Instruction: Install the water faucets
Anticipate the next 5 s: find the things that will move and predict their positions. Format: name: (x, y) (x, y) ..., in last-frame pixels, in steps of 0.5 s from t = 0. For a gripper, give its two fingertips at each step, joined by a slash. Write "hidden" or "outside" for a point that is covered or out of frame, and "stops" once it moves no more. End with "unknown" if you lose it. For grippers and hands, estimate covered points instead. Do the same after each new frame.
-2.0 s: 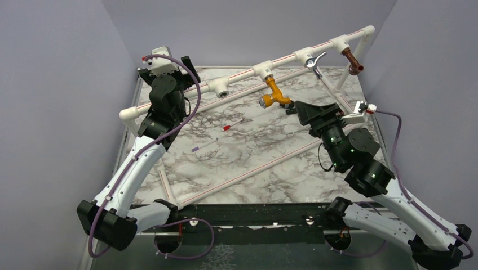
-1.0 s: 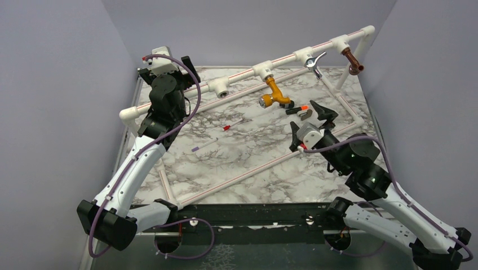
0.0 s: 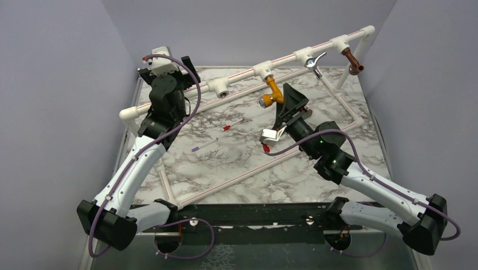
robot's right gripper: (277, 98)/(283, 85) (273, 96)/(276, 88) (273, 94)/(274, 90) (272, 94)/(277, 90) (274, 91)/(279, 90) (278, 89)/(279, 91) (279, 90)/(278, 94) (280, 90)/(278, 95) (285, 92)/(283, 104) (289, 96)/(291, 106) (290, 104)/(308, 101)

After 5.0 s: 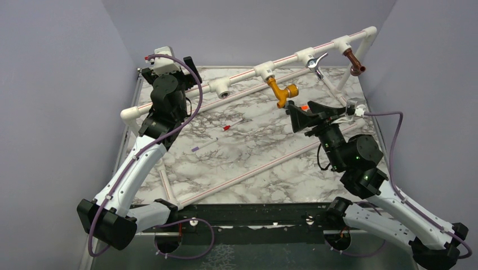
robot's right gripper: (290, 104)/(308, 101) (288, 115)/(309, 95) (285, 114)/(294, 97) (281, 101)/(288, 88) (277, 94)/(282, 85) (280, 90)/(282, 87) (276, 94)/(281, 89) (272, 94)/(278, 92) (276, 93)/(279, 95) stops

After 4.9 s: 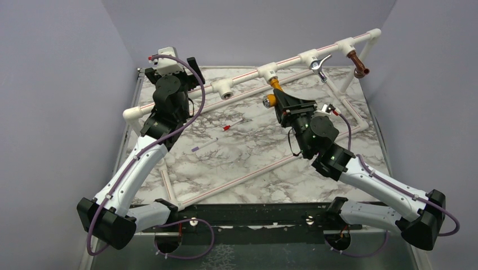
robot's right gripper: (277, 90)/(276, 94) (281, 88)/(278, 97) (287, 86)/(283, 101) (294, 92)/(300, 104) (292, 104)/(311, 102) (288, 114)/(307, 97) (283, 112)/(293, 95) (278, 103)/(284, 90) (273, 101)/(276, 92) (274, 95)/(275, 92) (273, 94)/(279, 90)

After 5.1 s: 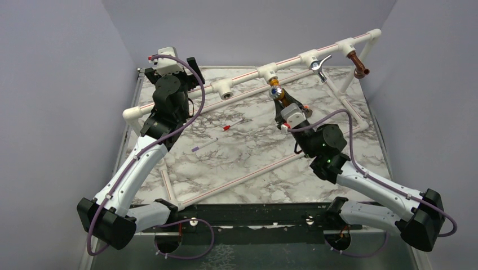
robot's right gripper: (274, 94)/(280, 90) (279, 90)/(284, 90) (282, 88)/(283, 91) (283, 90)/(282, 94) (284, 90)/(283, 95) (288, 89)/(285, 101) (296, 96)/(297, 107) (296, 109)/(312, 106) (291, 123)/(310, 104) (286, 117)/(296, 100) (283, 105)/(288, 91)

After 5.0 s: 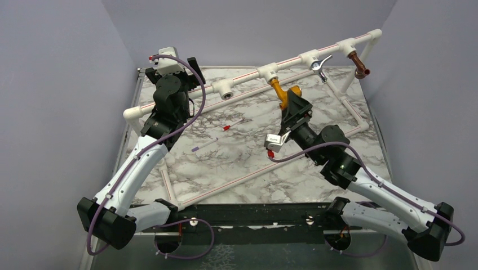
robot's right gripper: (283, 105)/(288, 91) (283, 99)/(286, 89) (282, 92)/(284, 89) (278, 95)/(283, 91) (275, 95)/(280, 94) (278, 94)/(279, 96) (280, 92)/(279, 96) (280, 92)/(279, 96) (285, 91)/(282, 99) (291, 91)/(287, 101) (294, 100)/(300, 107)

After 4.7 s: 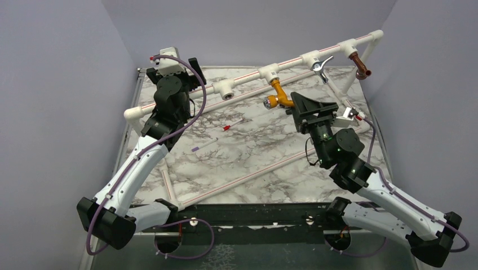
robot's right gripper: (294, 93)/(292, 103) (298, 102)/(310, 104) (294, 111)/(315, 97) (286, 114)/(296, 97) (276, 103)/(283, 89) (275, 94)/(278, 88) (275, 92)/(280, 88) (275, 90)/(282, 88) (278, 89)/(281, 91) (281, 90)/(280, 94) (282, 90)/(280, 94)

